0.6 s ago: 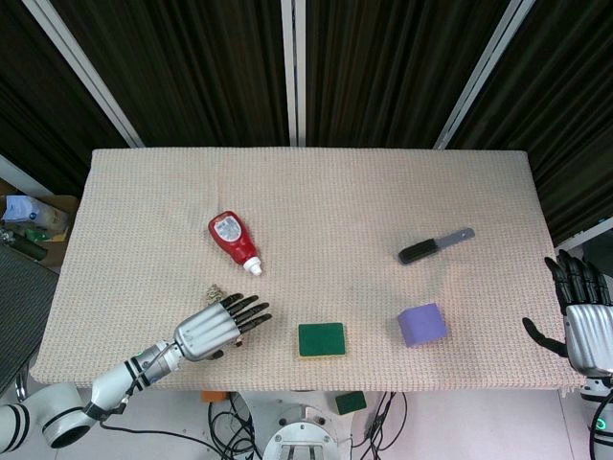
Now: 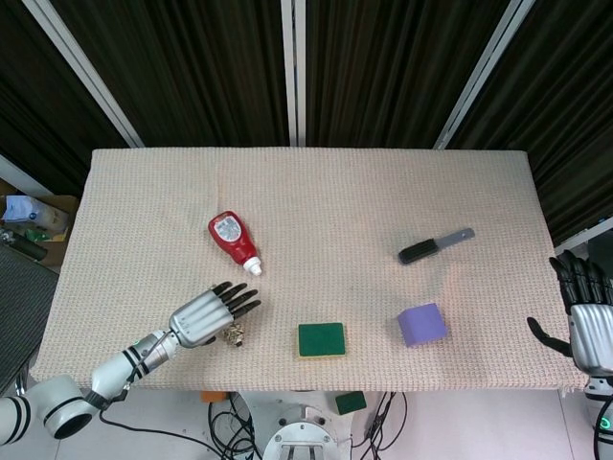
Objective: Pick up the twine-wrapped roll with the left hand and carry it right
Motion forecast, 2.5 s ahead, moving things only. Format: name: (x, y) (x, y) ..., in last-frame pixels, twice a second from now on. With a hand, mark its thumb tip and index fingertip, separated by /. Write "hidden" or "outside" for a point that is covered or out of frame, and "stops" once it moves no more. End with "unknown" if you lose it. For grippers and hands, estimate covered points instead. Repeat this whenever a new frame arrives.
twine-wrapped roll: (225, 315) (225, 316) (234, 312) (284, 274) (338, 251) (351, 260)
left robot hand: (230, 329)/(261, 302) (228, 328)/(248, 308) (236, 318)/(247, 304) (280, 282)/(293, 264) (335, 259)/(349, 236) (345, 264)/(374, 217)
right robot hand: (529, 319)/(551, 259) (535, 321)/(559, 261) (533, 320)/(558, 260) (534, 319)/(559, 259) (536, 316)/(561, 258) (540, 316)/(567, 257)

